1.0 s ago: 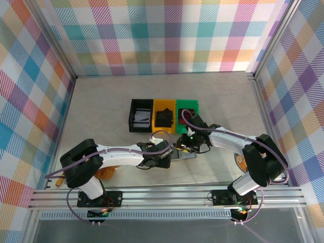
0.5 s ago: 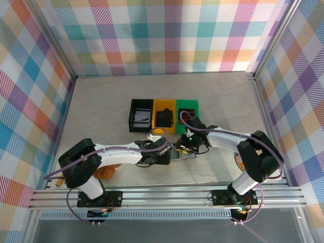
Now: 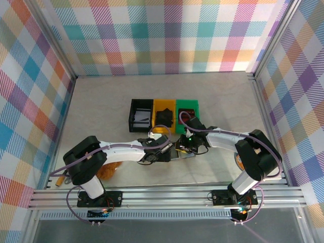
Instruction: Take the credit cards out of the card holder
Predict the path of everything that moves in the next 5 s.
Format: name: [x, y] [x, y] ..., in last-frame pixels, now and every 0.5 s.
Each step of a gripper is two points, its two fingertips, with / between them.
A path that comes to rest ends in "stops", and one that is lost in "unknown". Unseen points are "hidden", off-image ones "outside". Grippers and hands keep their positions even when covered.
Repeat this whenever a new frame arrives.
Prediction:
black credit card: [173, 150] [172, 150] [172, 149] [174, 149] [180, 146] [178, 138] [175, 129] [167, 123] [164, 121] stops
robot's left gripper: [148, 154]/[166, 155] [147, 154]/[165, 155] [147, 154]/[165, 155] [147, 155]/[164, 155] [147, 154]/[164, 154] [148, 154]/[165, 152] [140, 146]/[158, 144] [117, 137]/[136, 134] [105, 134]/[127, 133] [105, 134]/[126, 134] [105, 137]/[127, 137]
robot's right gripper: [176, 149]/[180, 150] [176, 149]/[178, 150] [176, 149]/[177, 149] [178, 148]/[179, 148] [183, 144]/[184, 145] [188, 141]/[188, 141] [187, 124]/[187, 124] [169, 118]/[169, 118] [167, 117]/[167, 117] [167, 120]/[167, 120] [167, 121]/[167, 121]

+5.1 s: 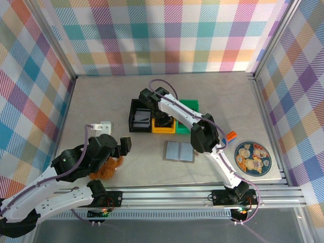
robot's left gripper: [105, 137]/[127, 138] [106, 138]/[127, 139] [105, 135]/[127, 136] [97, 125]/[118, 123] [90, 127]/[109, 121] [89, 126]/[107, 119] [90, 125]/[107, 118] [94, 124]/[111, 118] [100, 125]/[116, 122] [101, 121]/[118, 119] [101, 121]/[117, 119]
robot's right gripper: [167, 120]/[167, 121] [163, 116]/[165, 119] [155, 94]/[168, 107] [186, 95]/[207, 98] [221, 117]/[241, 120] [224, 115]/[242, 120] [221, 114]/[238, 118] [216, 116]/[233, 118] stops

